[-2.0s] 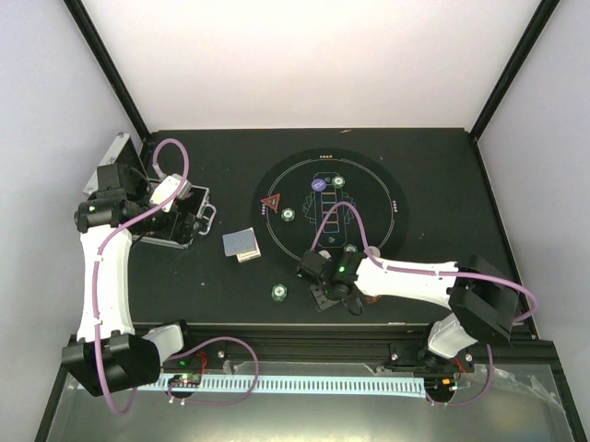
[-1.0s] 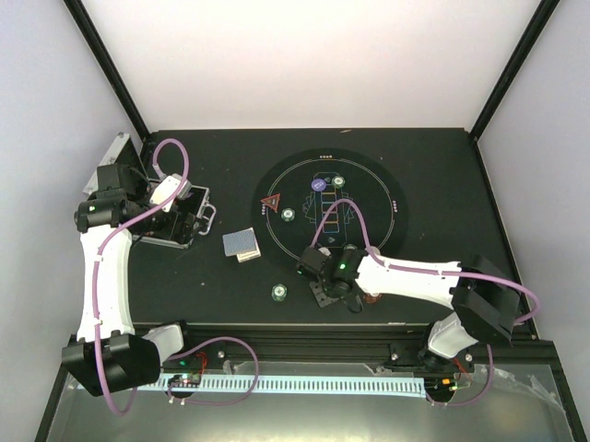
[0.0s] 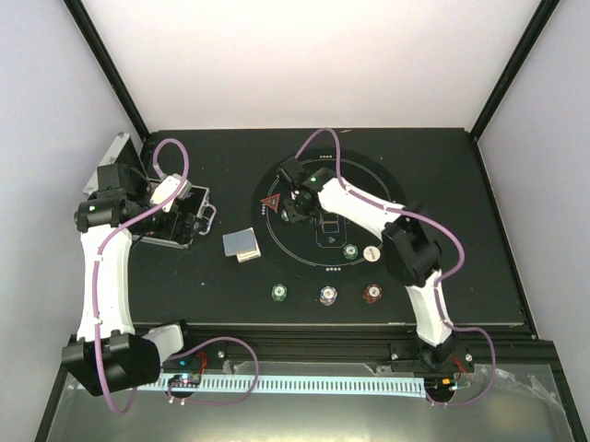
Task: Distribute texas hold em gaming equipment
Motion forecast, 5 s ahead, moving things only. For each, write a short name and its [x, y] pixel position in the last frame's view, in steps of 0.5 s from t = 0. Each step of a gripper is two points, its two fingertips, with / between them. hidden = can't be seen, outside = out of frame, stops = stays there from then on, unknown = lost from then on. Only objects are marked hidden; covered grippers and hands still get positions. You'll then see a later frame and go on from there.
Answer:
right gripper: [294, 221]/[304, 208] [289, 207]/[302, 196] [289, 205]/[302, 194] [285, 196]/[297, 185] [278, 225]/[289, 213] [273, 241]/[283, 228] [271, 238]/[282, 225] [272, 235]/[283, 222] [283, 244]/[291, 229] [306, 269]/[306, 252] [328, 295]/[321, 275]

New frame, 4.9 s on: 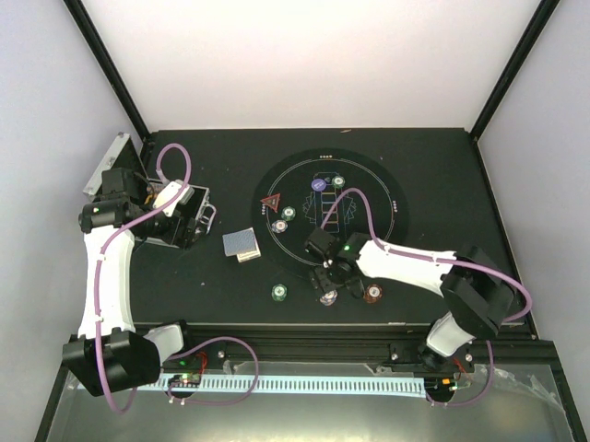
purple and white poker chip: [328, 294] hidden hidden hidden hidden hidden hidden hidden [355, 183] [354, 183] hidden
right gripper: [327, 292]/[320, 272] [330, 299]/[322, 280] [331, 303]/[324, 284] [332, 301]/[324, 285] [332, 300]/[324, 285] [325, 276]/[320, 261] [338, 219]/[347, 206] [343, 193]/[358, 188] [347, 185]/[363, 183] [348, 178]/[365, 176] [339, 188]/[353, 178]

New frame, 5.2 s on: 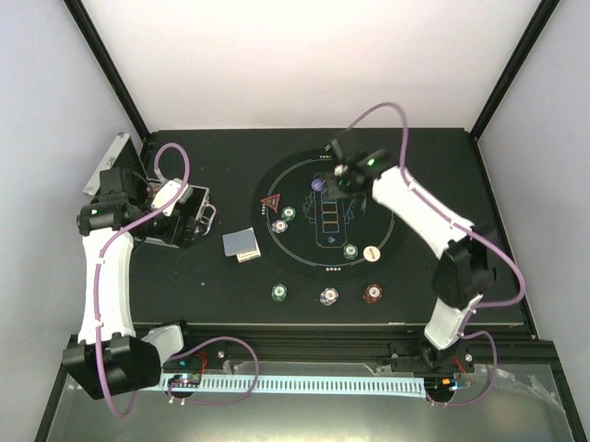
right gripper: [333, 199]/[344, 183] [318, 289]/[312, 268] [328, 303]/[320, 283] [329, 303]/[321, 284] stops

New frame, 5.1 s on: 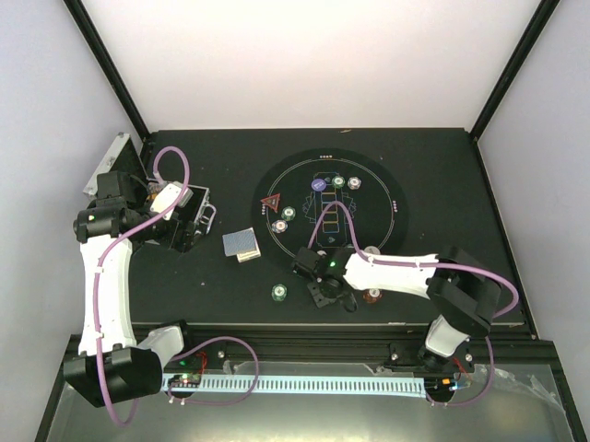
right gripper: [330, 302]/[323, 286] [343, 265]/[340, 248] [360, 239]/[373, 230] [359, 237]/[372, 227] [358, 238]/[372, 227] [359, 230]/[373, 218] [363, 255]/[371, 240] [367, 282]/[368, 263] [370, 297]/[369, 277] [372, 300]/[370, 280] [373, 300]/[371, 282]

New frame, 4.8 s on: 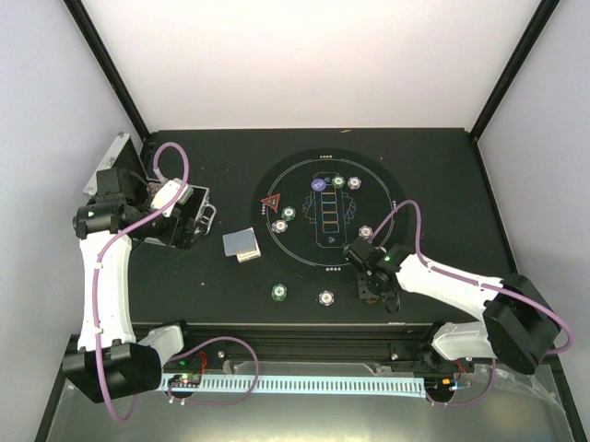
right gripper: [372, 300]/[371, 282] [373, 300]/[371, 283] [373, 298]/[372, 281] [341, 259]/[341, 242] [322, 245]/[325, 230] [309, 241]/[316, 228] [296, 238]/[307, 226] [291, 235]/[302, 224] [288, 233]/[299, 222] [286, 234]/[300, 220] [286, 222]/[299, 207]

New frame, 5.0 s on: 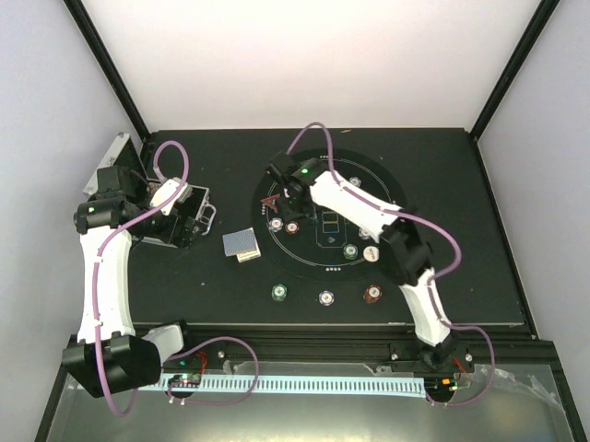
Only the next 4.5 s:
red and black poker chip: [373, 293] [373, 293] [373, 293] [373, 293] [373, 293] [373, 293] hidden hidden [372, 180] [371, 182]
right gripper: [286, 221]/[299, 206] [347, 274]/[349, 255] [367, 294]/[365, 274] [370, 299]/[368, 280] [371, 301]/[369, 283] [372, 301]/[370, 284] [367, 284]/[365, 267] [366, 242]/[370, 231] [365, 194]/[378, 190] [364, 183]/[379, 181]

